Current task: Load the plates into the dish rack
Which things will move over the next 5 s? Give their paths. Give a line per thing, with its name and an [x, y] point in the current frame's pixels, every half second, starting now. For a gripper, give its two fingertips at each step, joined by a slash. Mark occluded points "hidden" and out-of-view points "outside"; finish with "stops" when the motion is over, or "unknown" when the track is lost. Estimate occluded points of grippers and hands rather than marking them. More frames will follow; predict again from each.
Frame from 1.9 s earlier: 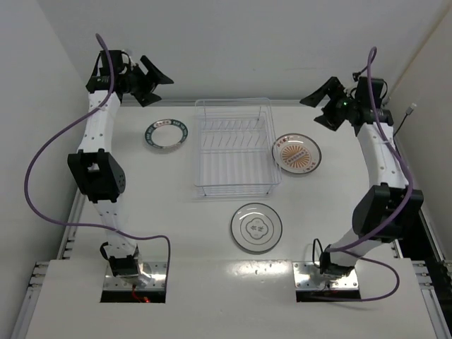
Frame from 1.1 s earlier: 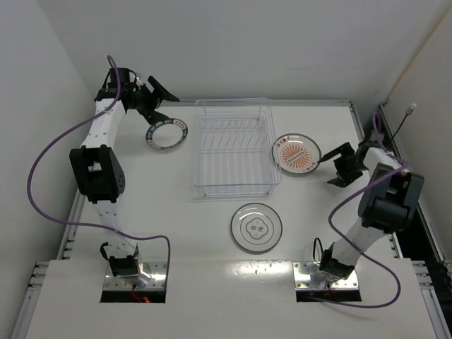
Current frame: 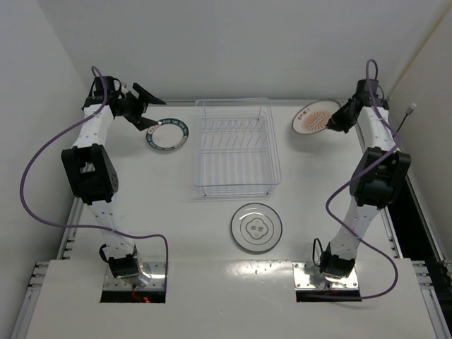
orange sunburst plate: [316, 117] [281, 94] [278, 109] [272, 113] [271, 113] [271, 115] [271, 116] [271, 116] [267, 117] [263, 120] [260, 123]
robot's right gripper: [327, 125]/[327, 126] [296, 101]/[297, 101] [294, 111]/[294, 111] [286, 115]/[286, 115] [286, 113]/[286, 113] [285, 118]/[285, 118] [286, 118]/[286, 118] [285, 117]/[285, 117] [283, 116]/[283, 116] [267, 119]/[271, 119] [301, 134]/[313, 138]

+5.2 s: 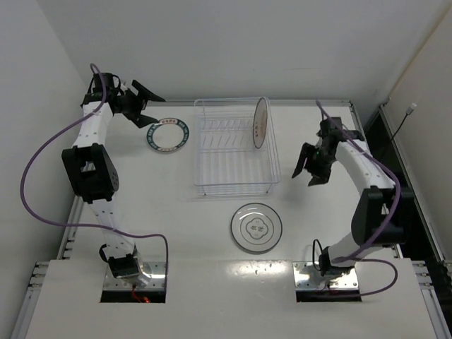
white plate with thin black rim: [256, 227] [256, 227] [255, 223] [266, 186] [278, 131] hidden hidden hidden hidden [254, 123] [253, 125]
robot's left gripper: [158, 118]/[165, 101] [148, 111]/[157, 93] [143, 134]/[153, 116] [124, 131]/[139, 112] [124, 139]/[140, 119] [122, 134]/[138, 114] [122, 133]/[138, 113] [121, 133]/[138, 113] [121, 135]/[139, 115] stops
robot's right gripper: [293, 177]/[306, 183] [277, 225]/[287, 232] [271, 241]/[272, 242] [294, 197]/[294, 197] [311, 128]/[311, 128] [262, 97]/[262, 97] [257, 106]/[257, 106] [254, 121]/[254, 121] [262, 106]/[262, 106] [259, 123]/[259, 123] [254, 134]/[263, 133]

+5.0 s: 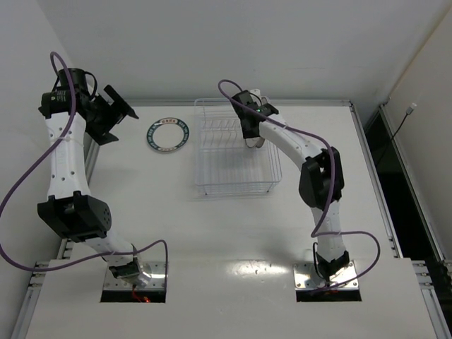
green-rimmed plate: [167, 134] [167, 134] [167, 134] [168, 133] [169, 134] [155, 143] [156, 143] [156, 143] [158, 138] [158, 121] [173, 101]
robot's left gripper: [119, 137]/[137, 117] [139, 155]/[150, 133] [155, 154]/[162, 134] [164, 141]/[168, 132] [160, 140]/[167, 125] [146, 149]/[152, 134] [146, 140]/[152, 125] [135, 159]/[140, 142] [148, 150]/[150, 143] [149, 139]/[149, 139] [159, 113]/[159, 113]
robot's right gripper: [254, 134]/[263, 133] [260, 135]/[279, 131] [265, 151]/[283, 146] [268, 155]/[286, 149] [267, 156]/[285, 150] [267, 156]/[285, 150] [267, 157]/[285, 151] [266, 159]/[284, 154] [268, 161]/[285, 156] [270, 162]/[287, 158] [271, 163]/[288, 159]

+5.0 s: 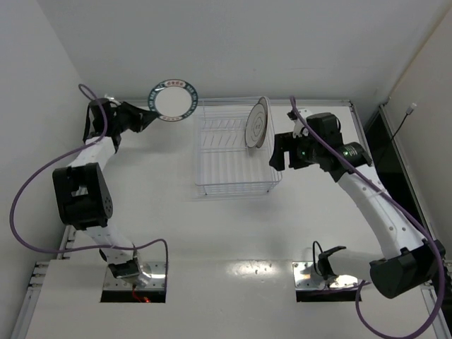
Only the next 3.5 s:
green-rimmed plate: [173, 100] [217, 108] [250, 117] [250, 106] [253, 112] [254, 107] [251, 111] [245, 123]
robot's left gripper: [159, 113]/[159, 113] [194, 111]/[194, 111] [221, 135]/[226, 126] [173, 144]/[190, 126] stops
robot's right gripper: [271, 163]/[288, 159] [260, 133]/[277, 134] [259, 113]/[259, 113] [253, 90]/[254, 90] [262, 105]/[262, 104] [260, 109]/[261, 109] [261, 96]/[262, 96] [251, 118]/[256, 117]

